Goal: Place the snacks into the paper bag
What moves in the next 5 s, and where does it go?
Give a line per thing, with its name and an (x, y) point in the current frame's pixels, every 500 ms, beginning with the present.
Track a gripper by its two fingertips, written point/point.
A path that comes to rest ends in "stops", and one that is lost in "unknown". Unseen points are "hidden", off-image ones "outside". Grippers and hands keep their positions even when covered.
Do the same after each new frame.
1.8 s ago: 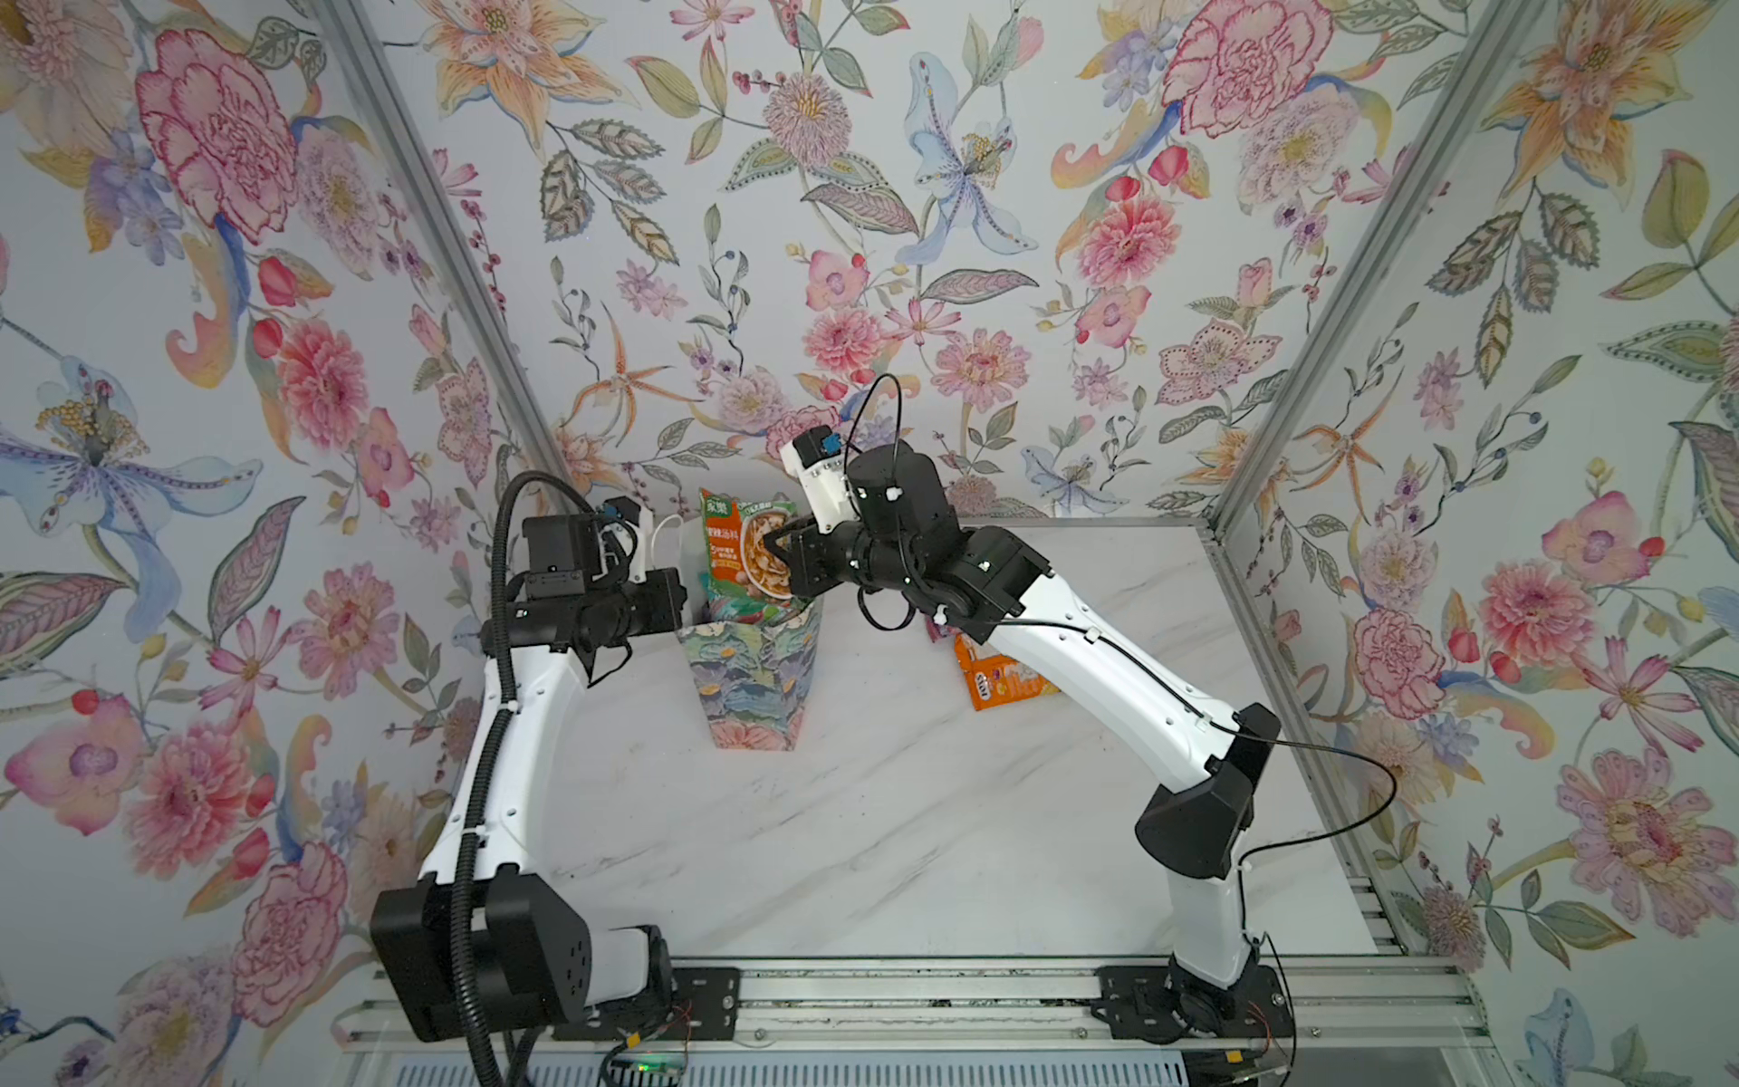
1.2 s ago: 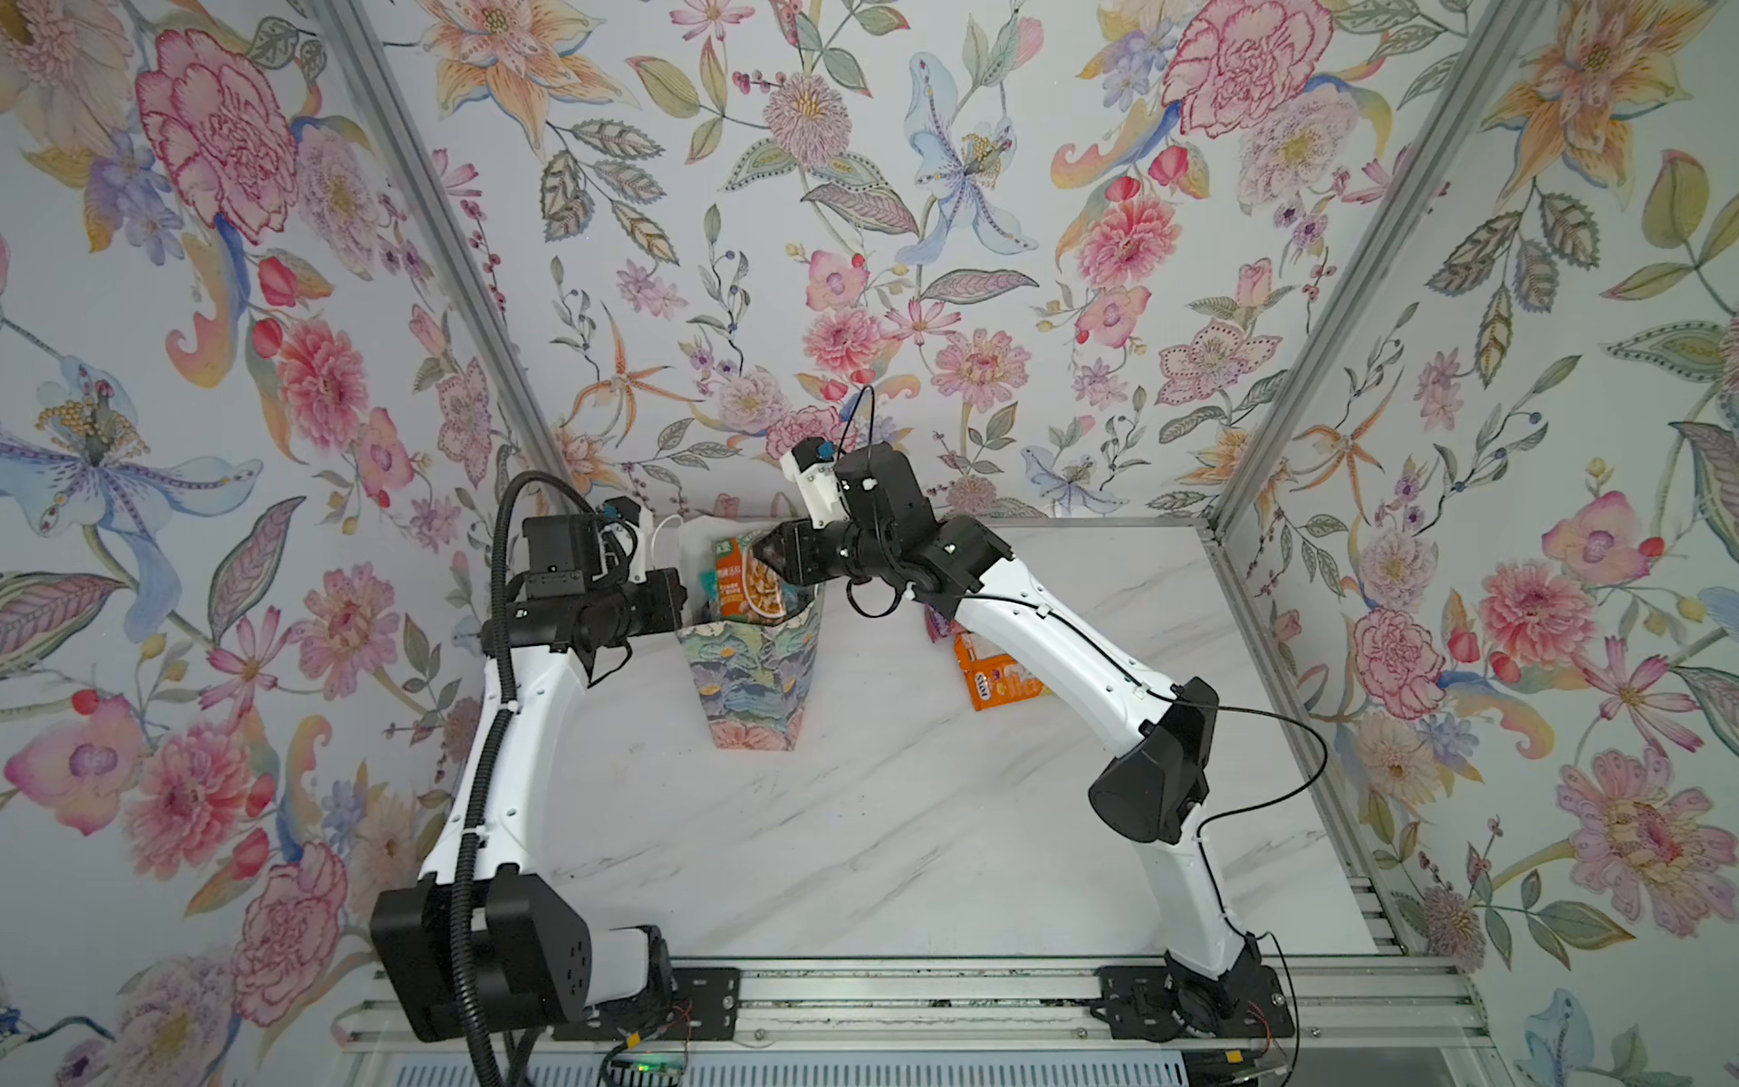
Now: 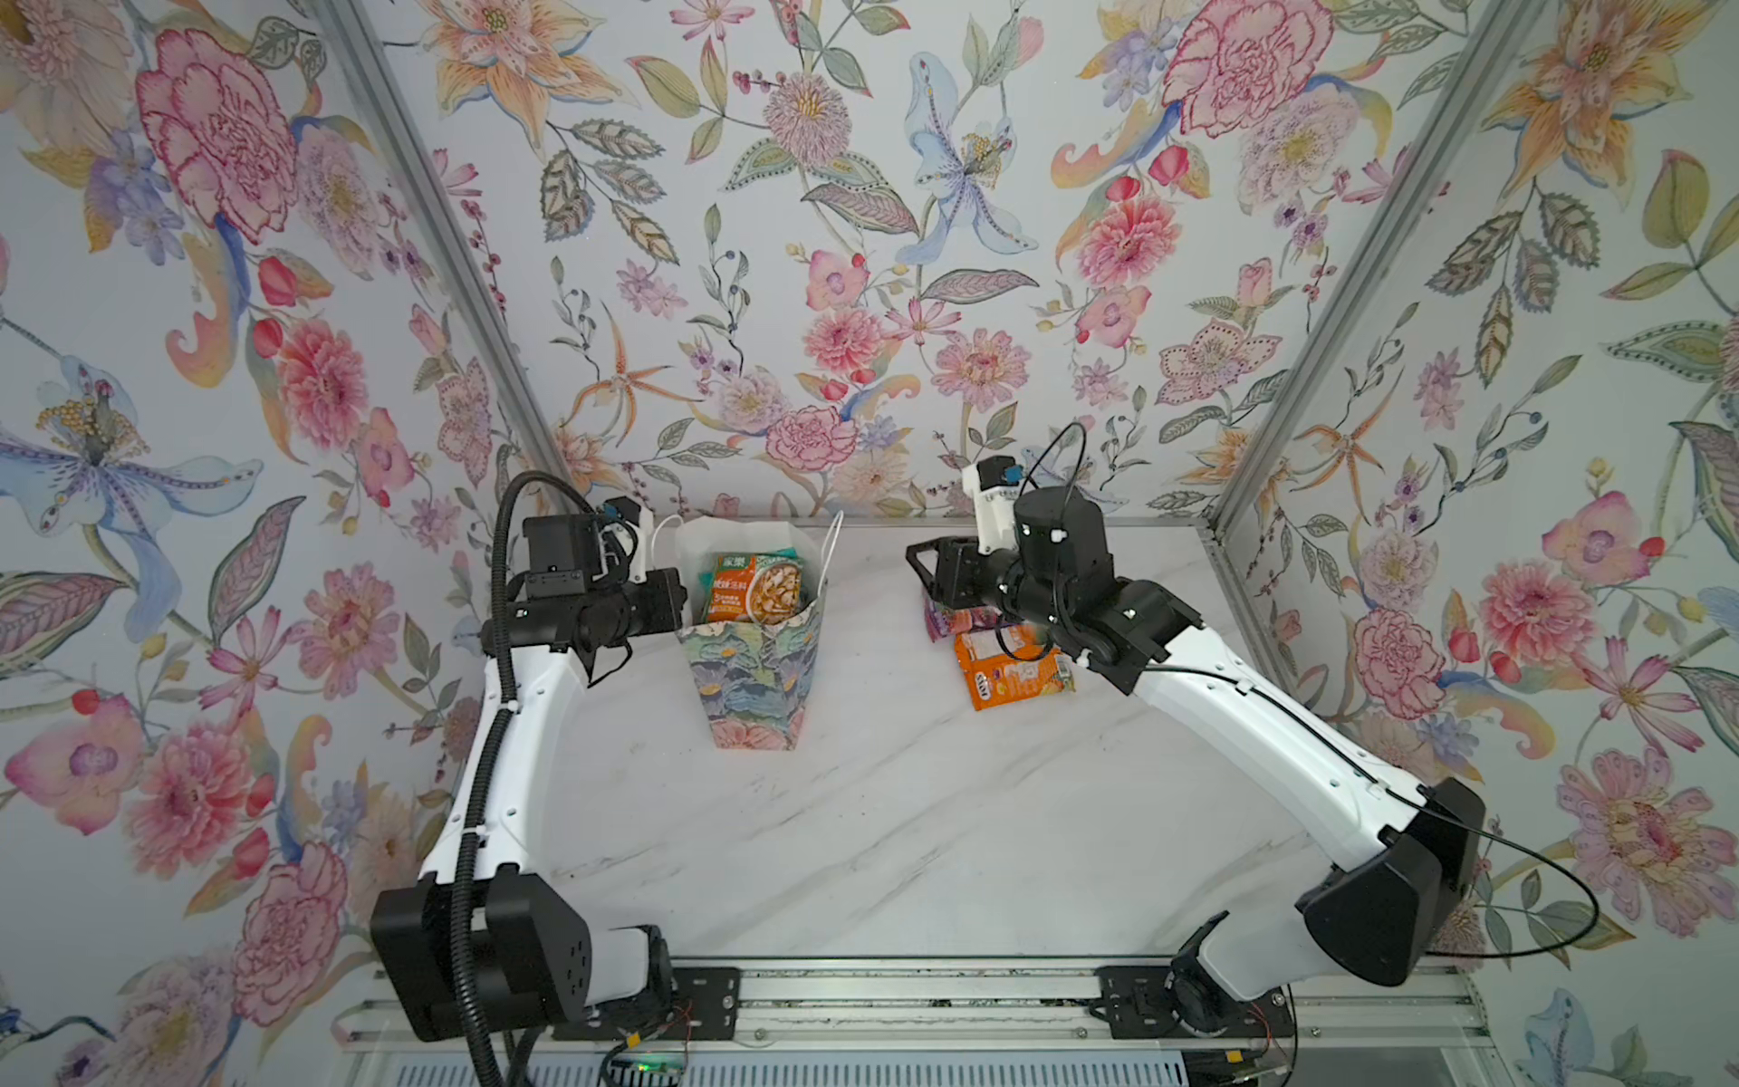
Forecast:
orange snack packet: (1011, 663) (1011, 663) (1011, 663) (1011, 663) (1009, 660) (1006, 657) (967, 673) (915, 712) (908, 734) stops
robot's right gripper: (908, 552)/(939, 550) (1048, 685)/(1077, 704) (1046, 693)/(1071, 718) (1035, 694)/(1056, 720) (1028, 666)/(1044, 692) (1046, 674)/(1046, 675) (1008, 670)/(1008, 670) (945, 715)/(952, 716) (954, 724)/(978, 736) (937, 732)/(962, 748) (918, 721)/(935, 737)

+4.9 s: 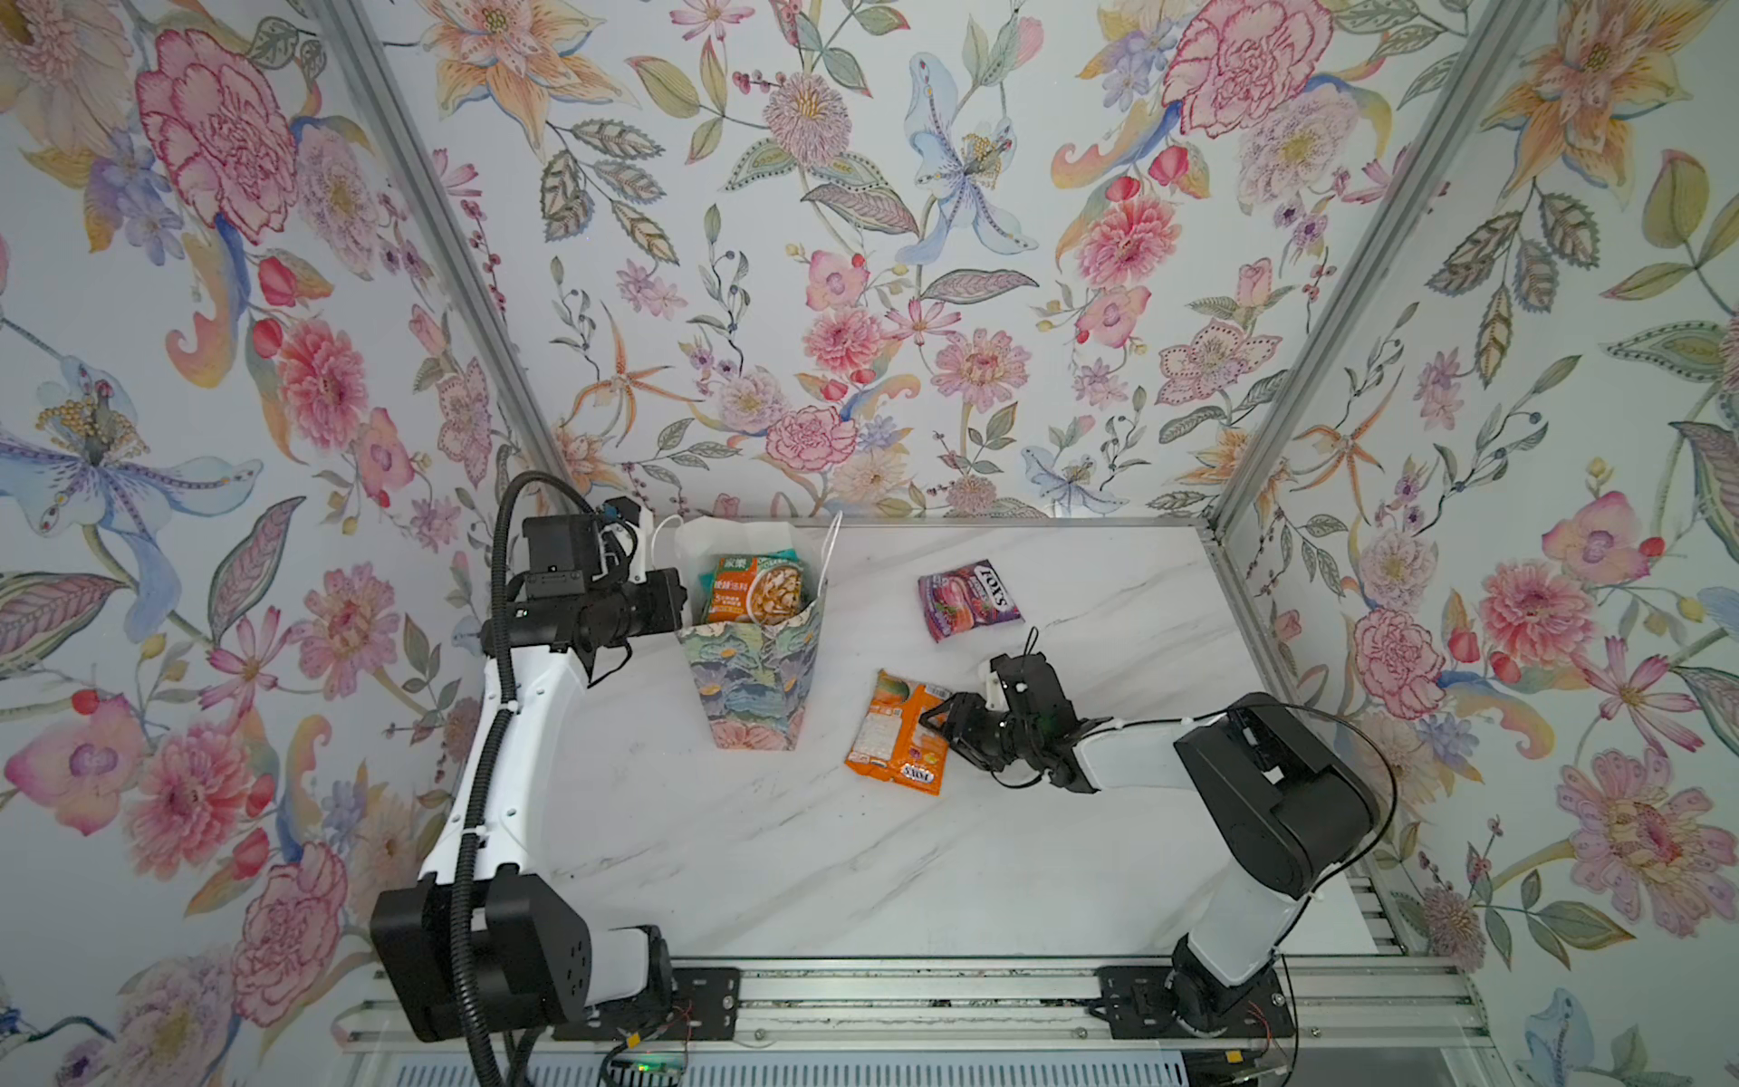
orange snack packet: (902, 731) (896, 718) (930, 651) (923, 527) (855, 472) (779, 489) (744, 528) (734, 573) (740, 586) stops
robot's right gripper: (921, 721)/(942, 740) (924, 726)/(925, 726) (931, 637)/(932, 637) (937, 503)/(937, 504) (857, 438)/(857, 438) (774, 448)/(774, 448) (740, 507)/(741, 507) (738, 550)/(746, 551) (790, 517)/(813, 520) (833, 521)/(863, 518) (736, 560)/(765, 548)

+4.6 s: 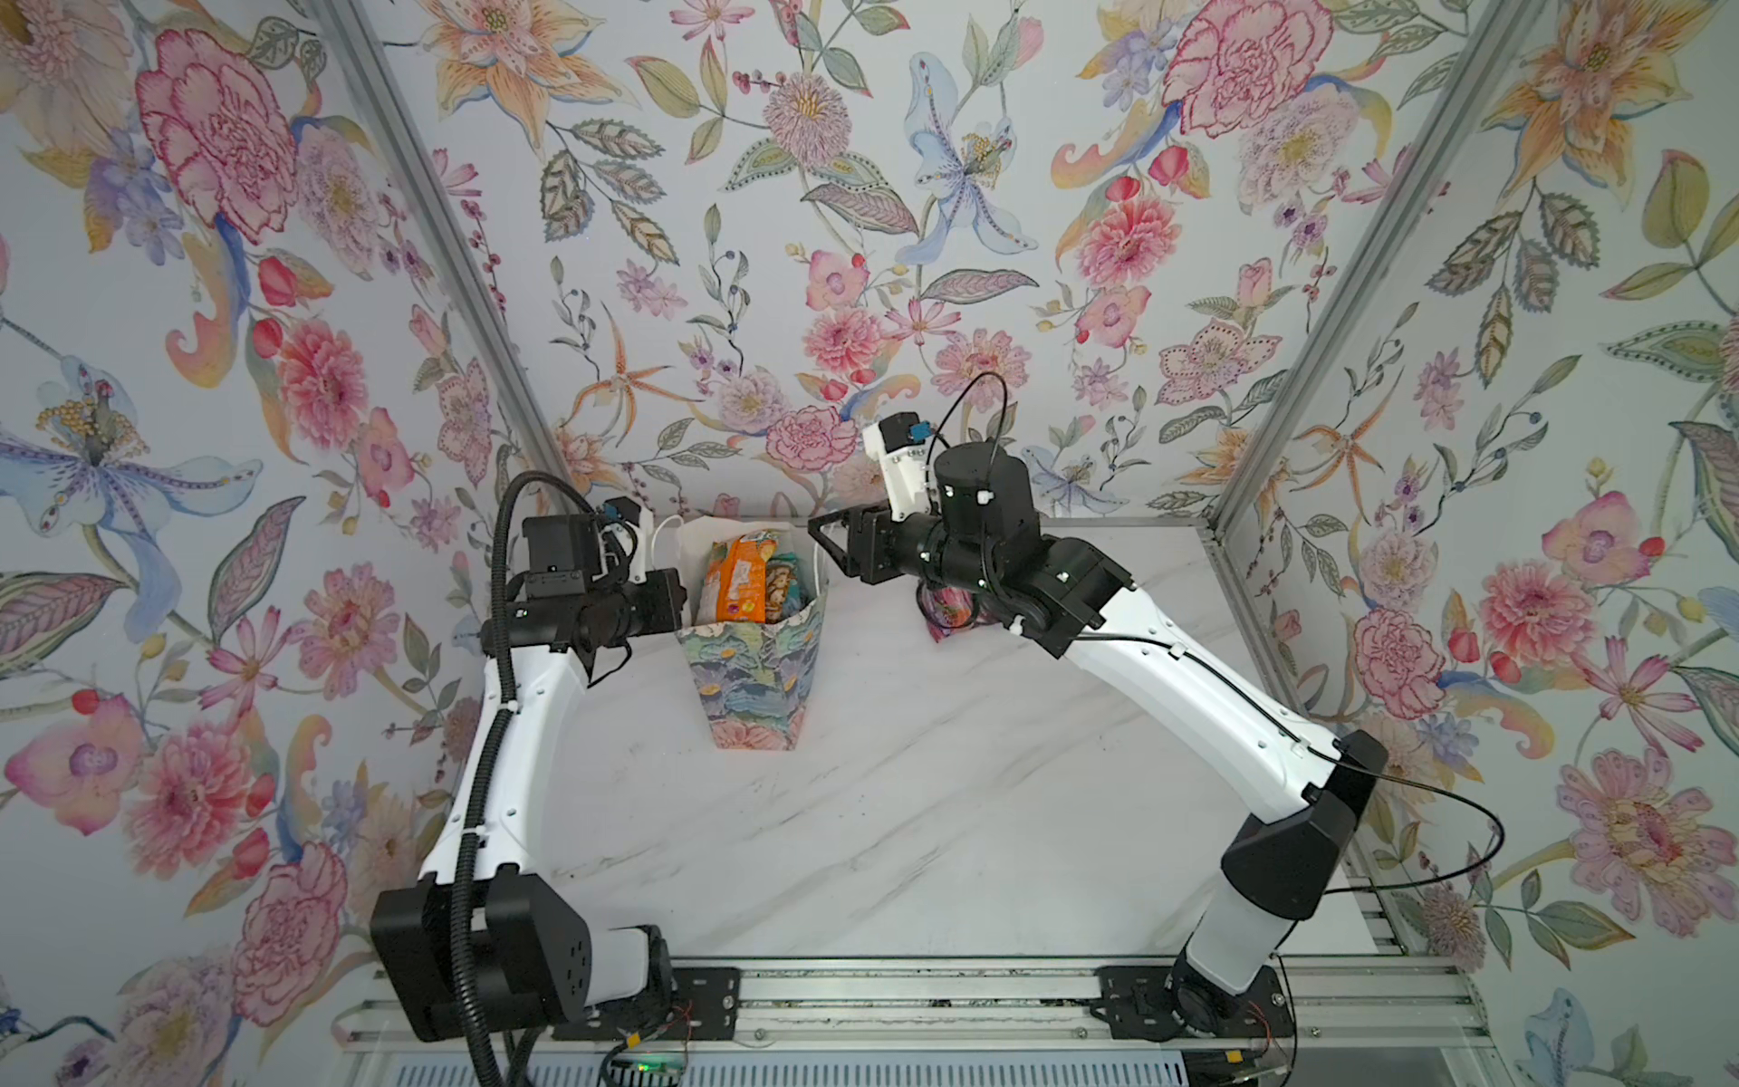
purple Fox's candy packet: (967, 598) hidden (967, 598) (967, 598) (967, 598) (967, 598) (967, 598) (966, 598) (960, 597) (952, 594) (939, 574)
robot's right gripper: (810, 526)/(840, 520) (734, 567)/(762, 555) (741, 578)/(770, 569) (748, 535)/(778, 526) (941, 536)/(967, 543) (1005, 599)/(1028, 616) (1012, 625)/(1033, 643) (1004, 610)/(1021, 631) (995, 588)/(1010, 609) (992, 593)/(993, 593) (964, 552)/(965, 552)

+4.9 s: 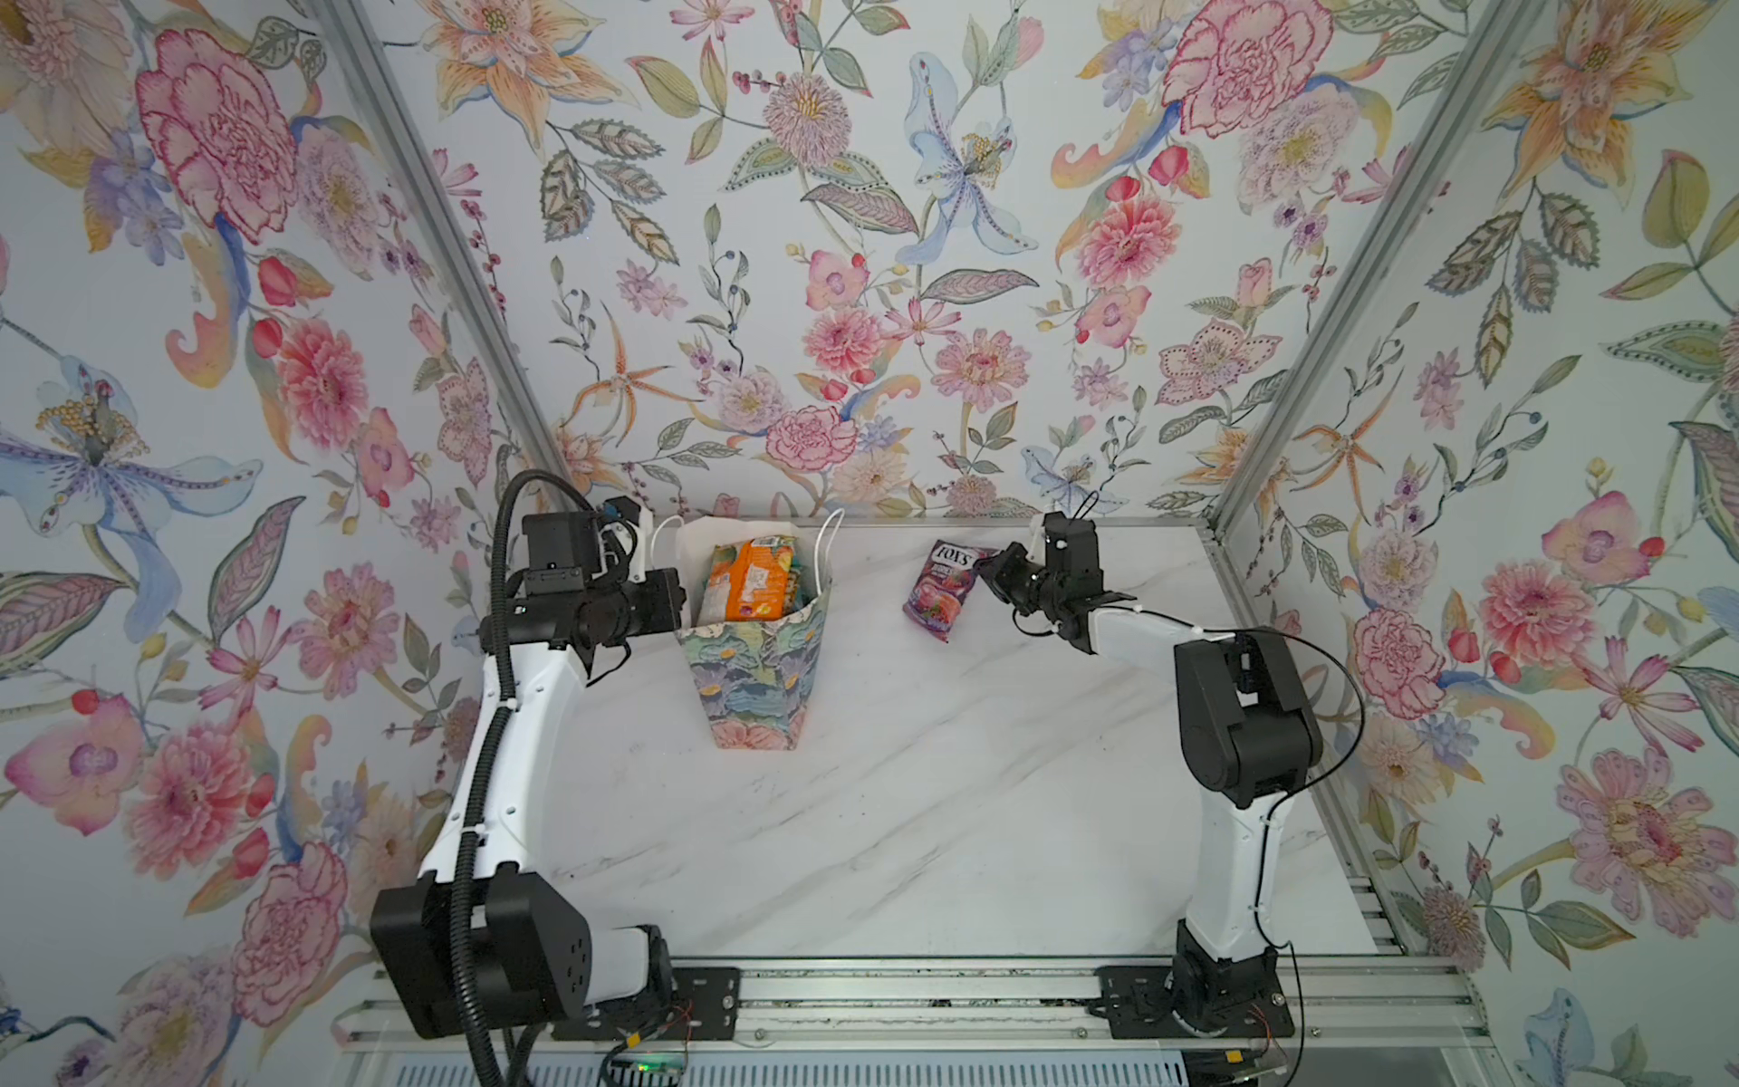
purple Fox's candy packet: (945, 587) (911, 520) (876, 454) (791, 471) (741, 498) (735, 500) (722, 538) (729, 563) (729, 573) stops
robot's right gripper: (975, 564)/(975, 565) (925, 515)/(926, 515) (890, 410)/(890, 410) (778, 429)/(779, 429) (731, 458)/(732, 458) (728, 454)/(729, 454) (724, 516)/(725, 516) (772, 506)/(794, 507) (714, 519)/(739, 510) (743, 562)/(767, 554) (733, 558)/(764, 549)

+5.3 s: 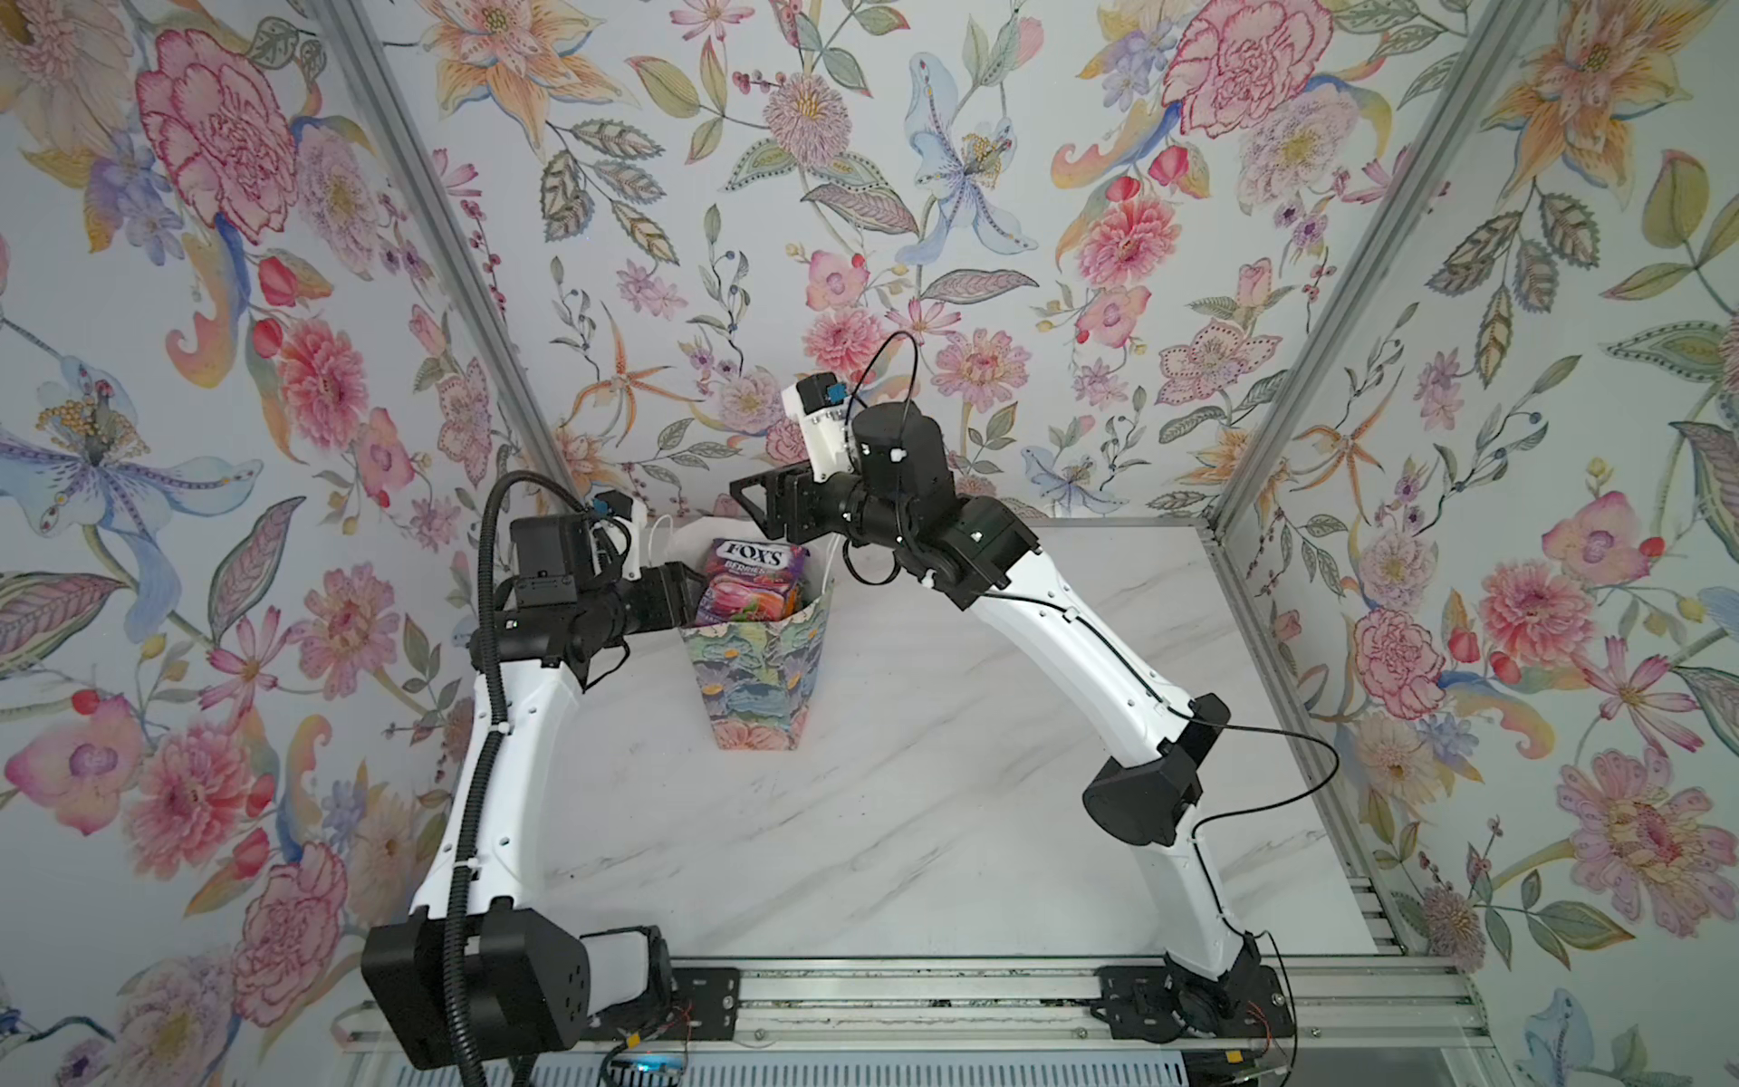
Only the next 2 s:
robot's left gripper: (661, 589)/(705, 581) (647, 559)/(713, 557) (546, 594)/(640, 590) (550, 699)/(625, 667) (566, 716)/(639, 687)
robot's right gripper: (731, 489)/(773, 477) (787, 501)/(843, 486) (955, 543)/(1024, 537) (1095, 662)/(1171, 666) (1114, 677)/(1186, 682)

